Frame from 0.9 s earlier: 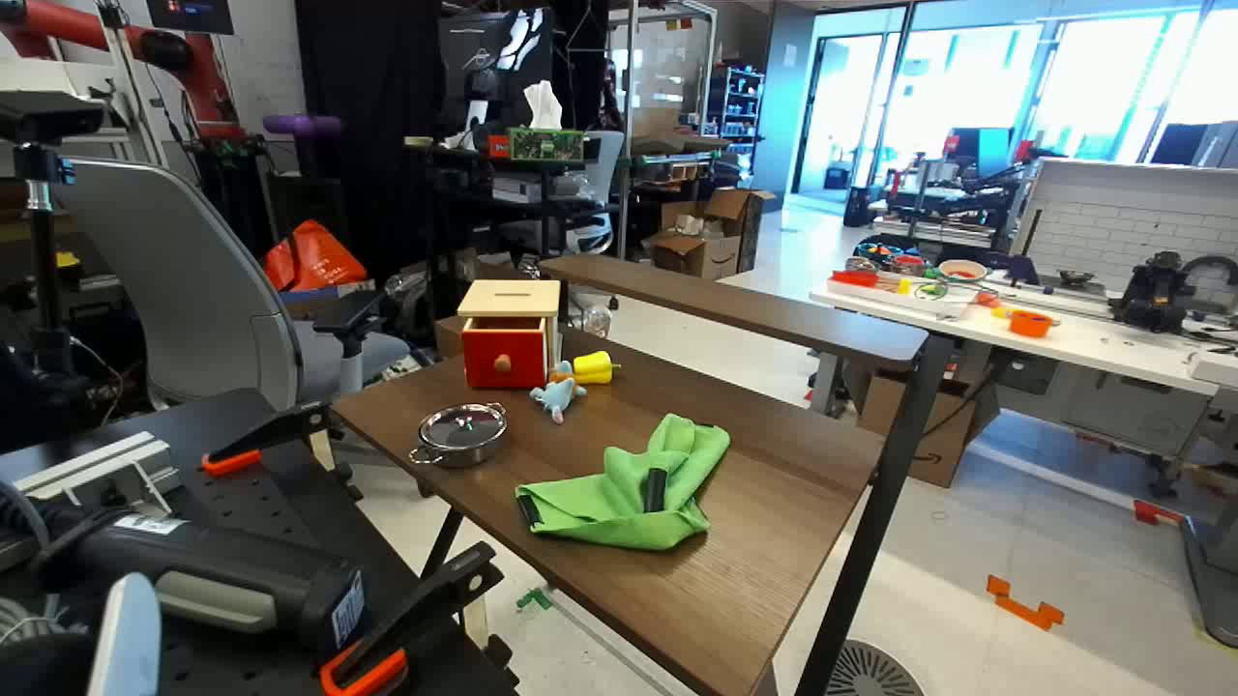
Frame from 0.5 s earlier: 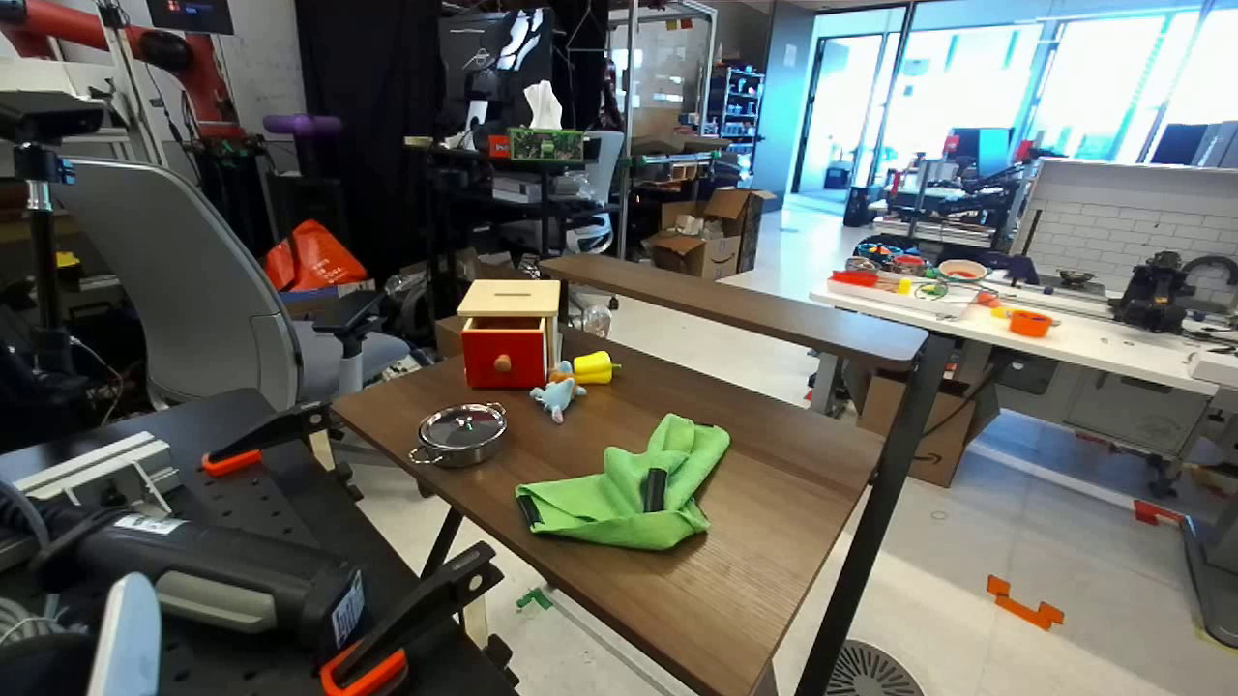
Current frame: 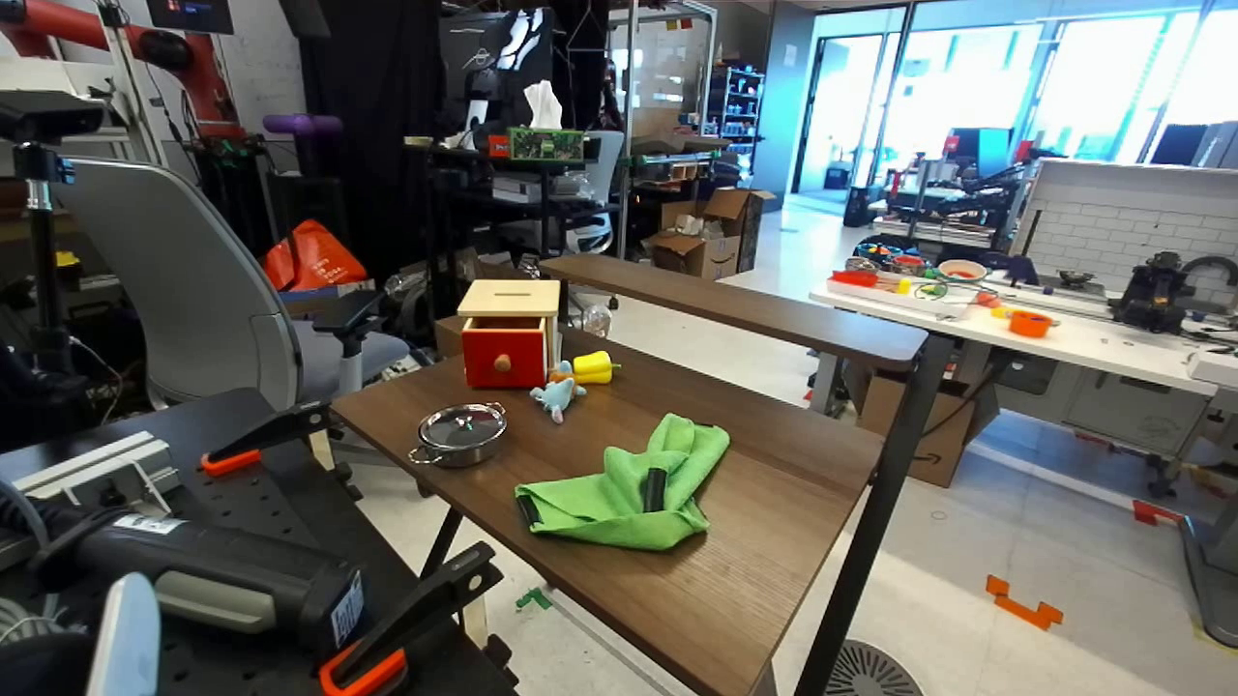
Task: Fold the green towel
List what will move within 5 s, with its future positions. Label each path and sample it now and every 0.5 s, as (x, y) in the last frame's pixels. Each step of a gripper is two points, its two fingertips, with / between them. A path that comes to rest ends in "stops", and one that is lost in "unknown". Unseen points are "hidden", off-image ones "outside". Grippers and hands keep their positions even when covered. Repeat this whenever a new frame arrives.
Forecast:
green towel: (634, 493) (634, 493) (634, 493) (634, 493) (634, 493) (634, 493) (637, 493) (639, 484) (651, 457) (670, 442) (679, 449)
robot gripper: outside (408, 267)/(511, 230) (420, 387)/(522, 377) (445, 447)/(536, 446) (473, 496)/(550, 500) (508, 528)/(546, 531) (524, 531)/(541, 532) (545, 484)/(554, 484) (604, 404)/(612, 403) (683, 389)/(691, 388) (720, 418)/(727, 418)

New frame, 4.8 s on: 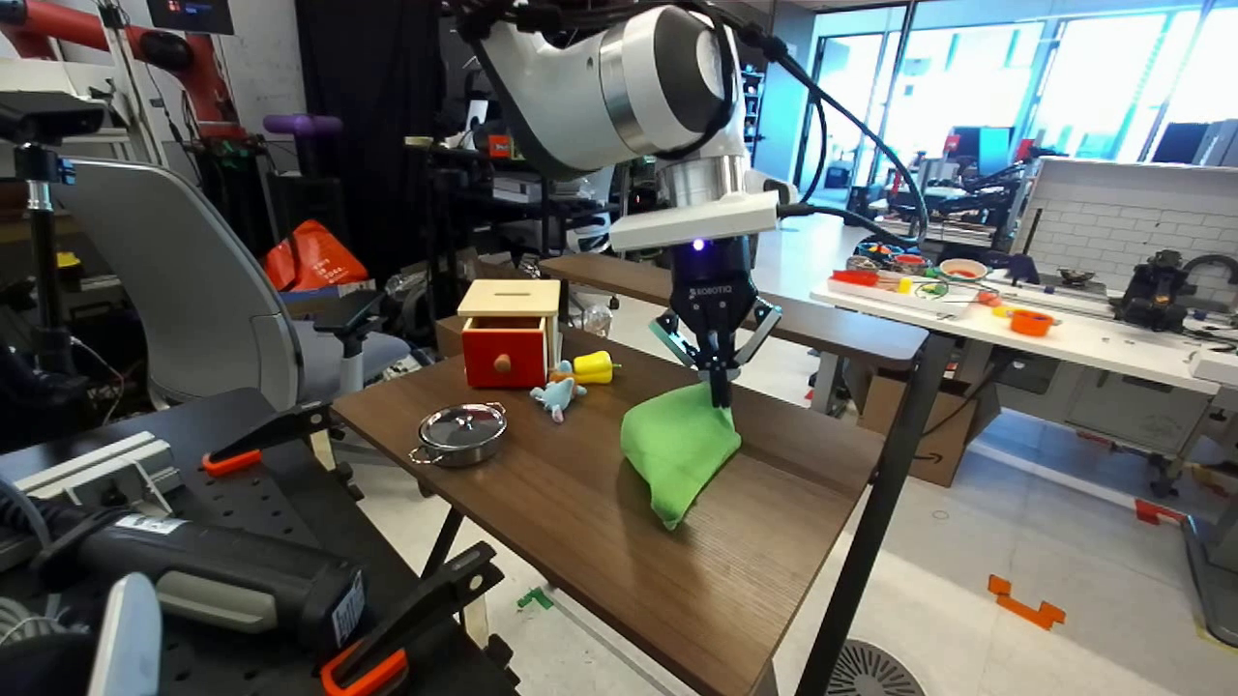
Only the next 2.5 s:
robot gripper: (718, 406)/(725, 406) (722, 437)/(730, 437) (727, 468)/(735, 468) (705, 426)/(741, 420) (683, 384)/(748, 371) (665, 350)/(752, 333)

